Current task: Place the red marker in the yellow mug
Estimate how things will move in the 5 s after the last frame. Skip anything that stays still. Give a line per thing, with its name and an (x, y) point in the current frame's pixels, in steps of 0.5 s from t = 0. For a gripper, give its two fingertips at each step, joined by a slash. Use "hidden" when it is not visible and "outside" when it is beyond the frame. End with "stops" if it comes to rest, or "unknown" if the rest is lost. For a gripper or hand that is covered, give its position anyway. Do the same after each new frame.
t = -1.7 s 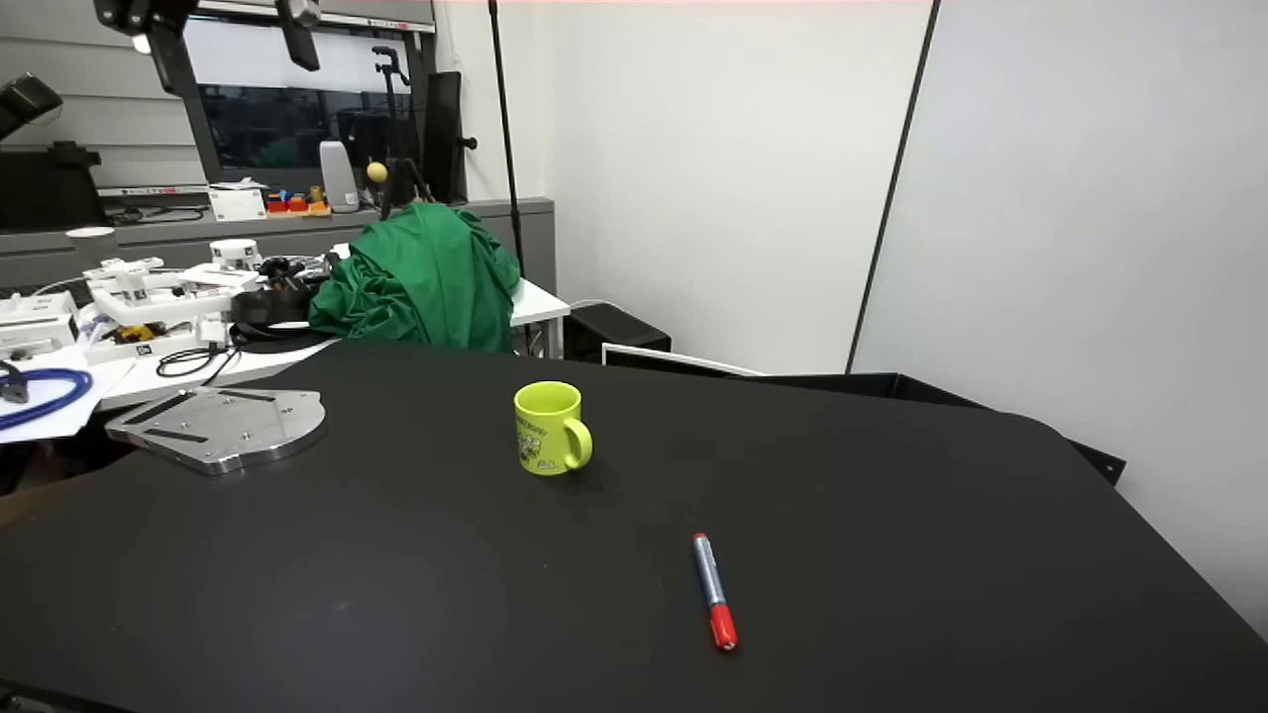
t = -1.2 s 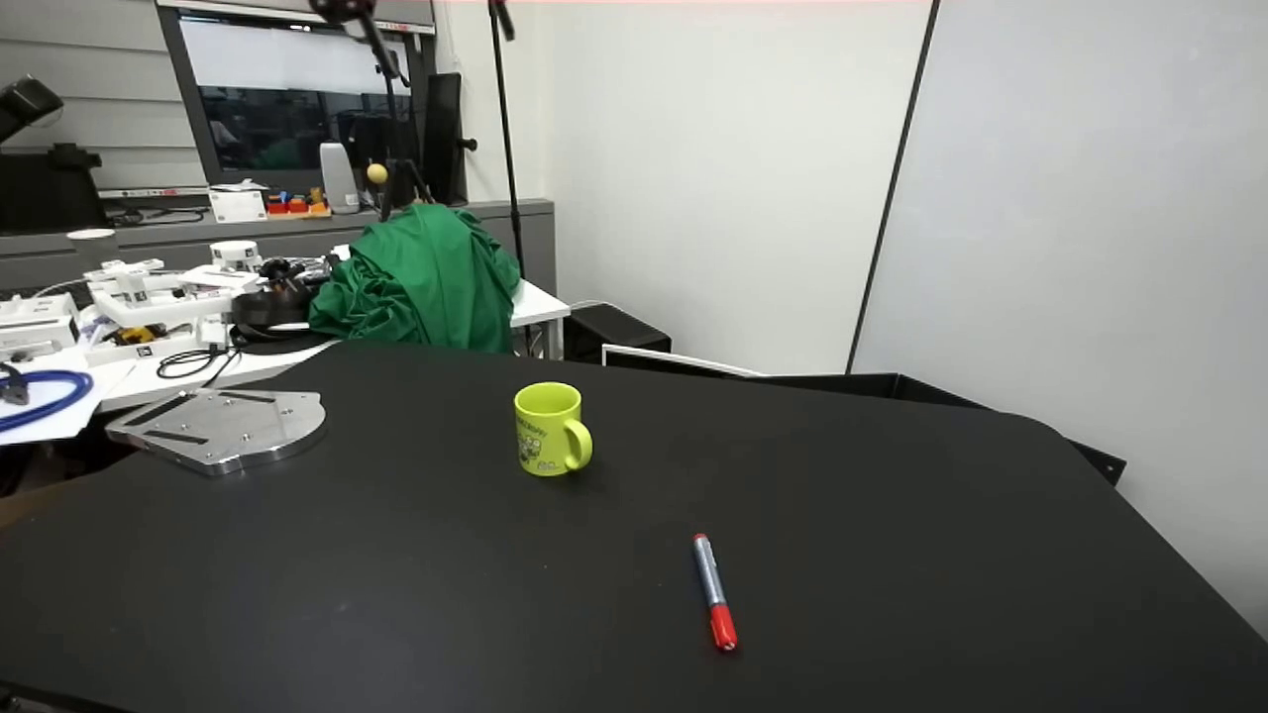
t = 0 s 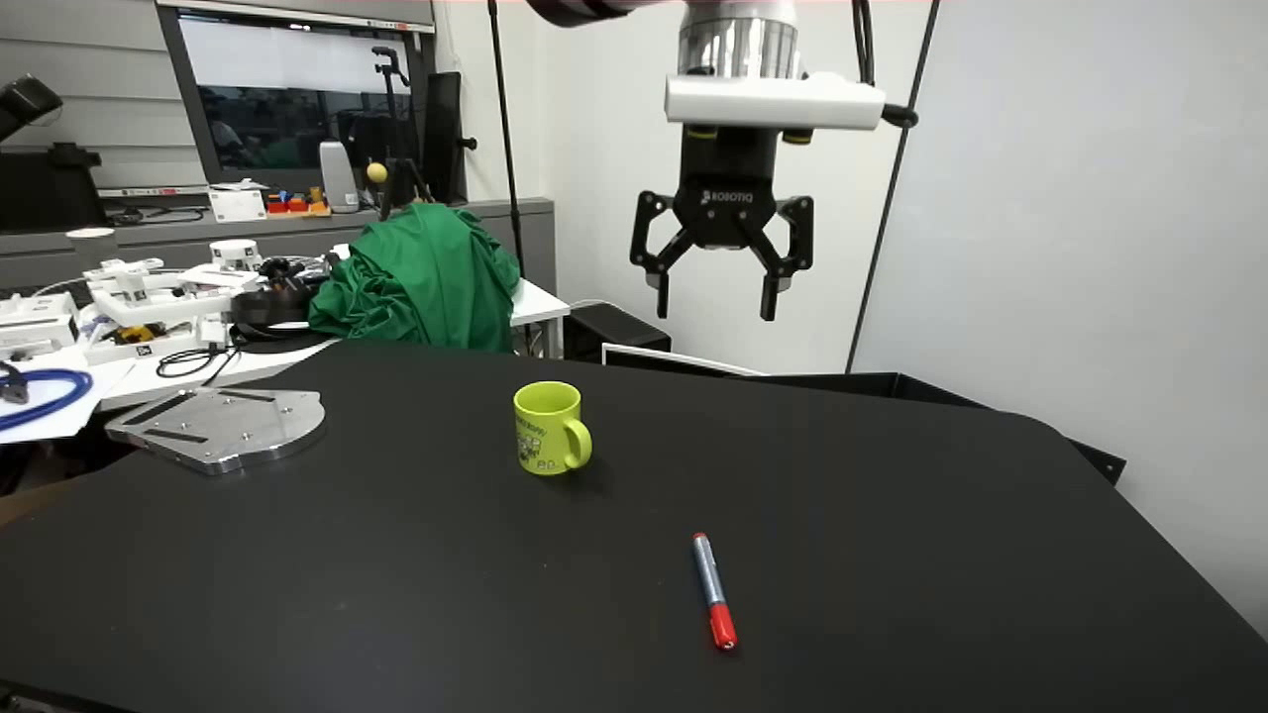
red-capped marker: (715, 590) (715, 590) (715, 590) (715, 590) (715, 590) (719, 589) (730, 588) (743, 583) (739, 554) (711, 479) (650, 411)
gripper: (765, 316)/(669, 315) (767, 324)/(675, 323) (750, 436)/(652, 420) (761, 568)/(657, 541) (791, 592)/(694, 572) (797, 582)/(711, 575) (771, 574)/(710, 572) (752, 555)/(733, 554) (762, 540)/(742, 536) (750, 473)/(732, 466) (686, 424)/(673, 413)

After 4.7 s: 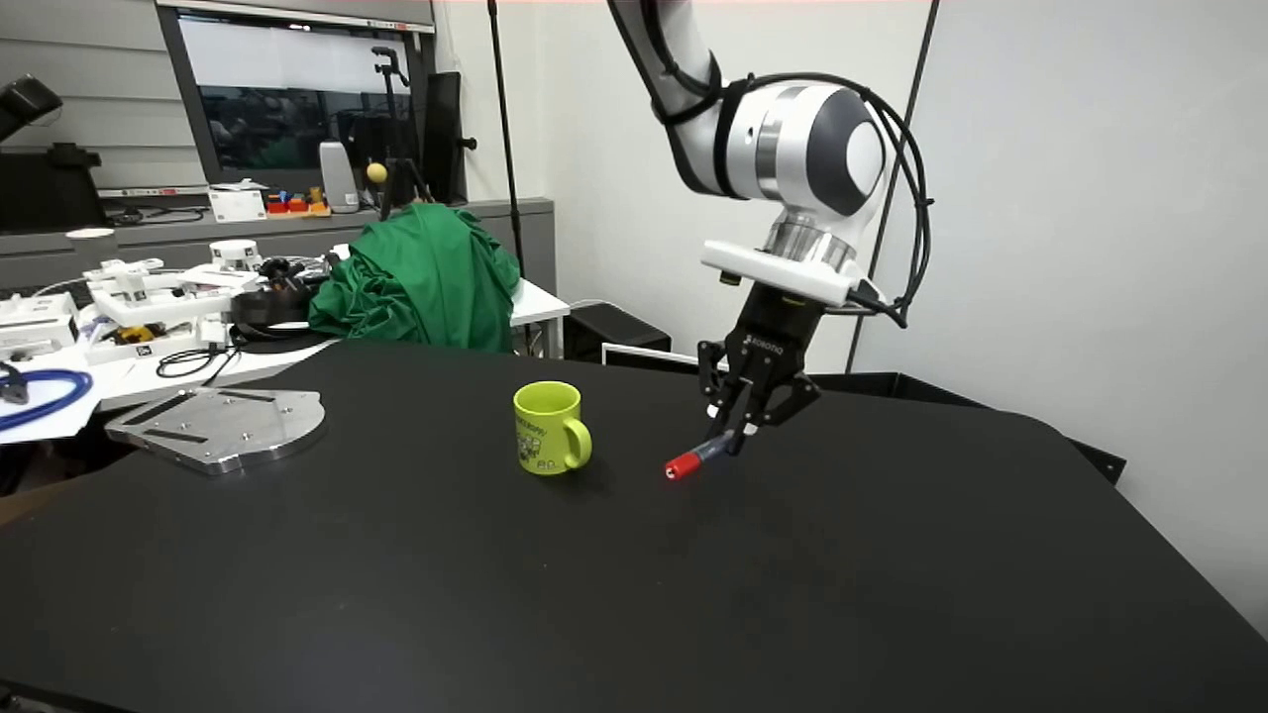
red-capped marker: (701, 454) (626, 389) (567, 315) (530, 284) (527, 289) (527, 304) (528, 322) (530, 340) (537, 359) stops
gripper: (733, 454)/(716, 445) (661, 407)/(651, 397) (595, 345)/(592, 335) (545, 317)/(548, 309) (540, 322)/(544, 315) (537, 333)/(542, 326) (534, 347)/(540, 340) (539, 379)/(545, 371) (546, 396)/(552, 388) stops

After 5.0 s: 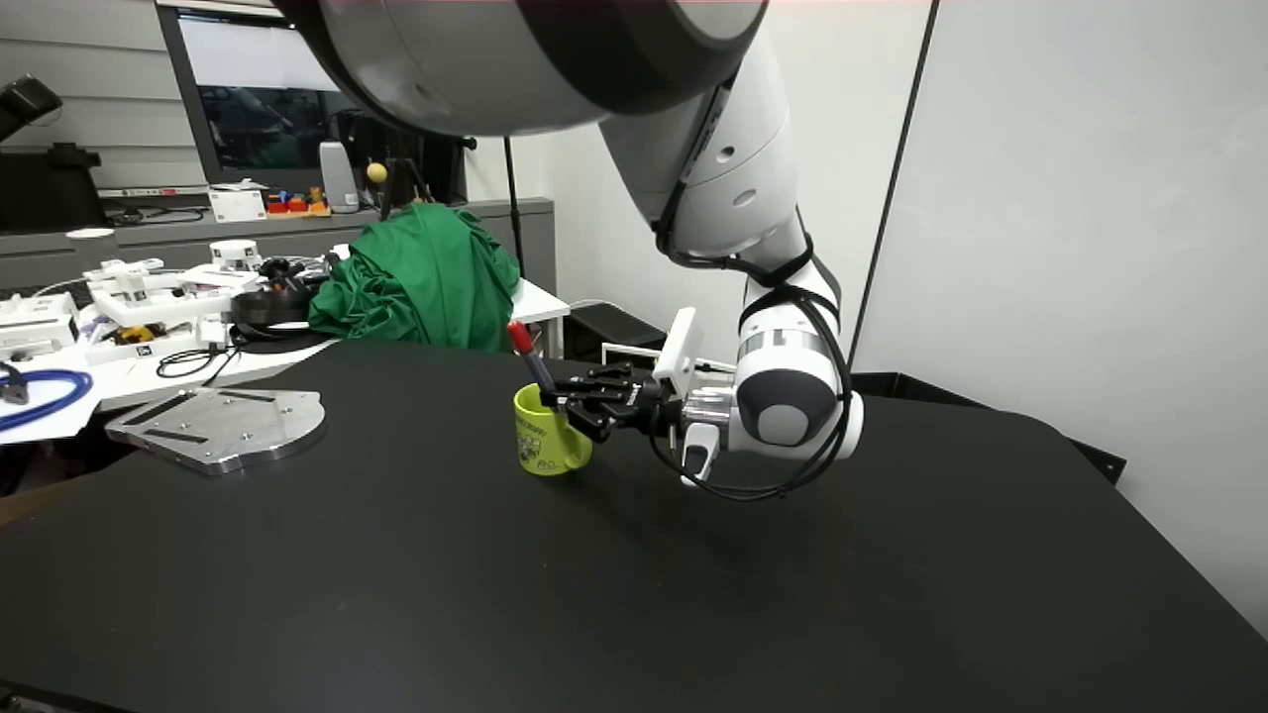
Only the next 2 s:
red-capped marker: (533, 366) (540, 409) (545, 424) stops
gripper: (543, 401)/(549, 392) (542, 417)/(560, 389) (546, 412)/(569, 369) (545, 325)/(565, 279) (514, 238)/(528, 180)

